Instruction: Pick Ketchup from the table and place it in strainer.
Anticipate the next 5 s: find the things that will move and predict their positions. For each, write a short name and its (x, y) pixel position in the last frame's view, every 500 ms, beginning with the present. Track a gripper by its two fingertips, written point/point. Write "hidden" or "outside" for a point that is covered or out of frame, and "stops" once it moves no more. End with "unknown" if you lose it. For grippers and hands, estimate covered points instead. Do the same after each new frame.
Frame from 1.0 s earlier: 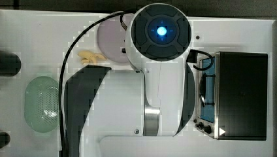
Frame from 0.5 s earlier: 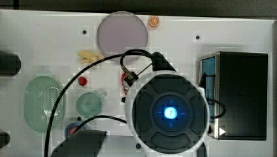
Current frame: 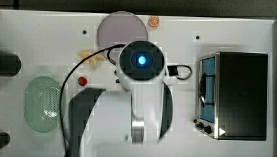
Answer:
red ketchup bottle: hidden hidden hidden (128, 87) hidden hidden (104, 69) (73, 85) (41, 101) (50, 103) hidden
gripper: (148, 93)/(126, 79) (144, 88)/(124, 86) (142, 82)/(123, 84) (140, 89)/(123, 90) (137, 90)/(125, 92) (136, 91)/(122, 94) (117, 77)/(100, 79) (75, 96)/(58, 96) (43, 110)/(26, 109) (48, 109)/(26, 105) (65, 107)/(44, 101)

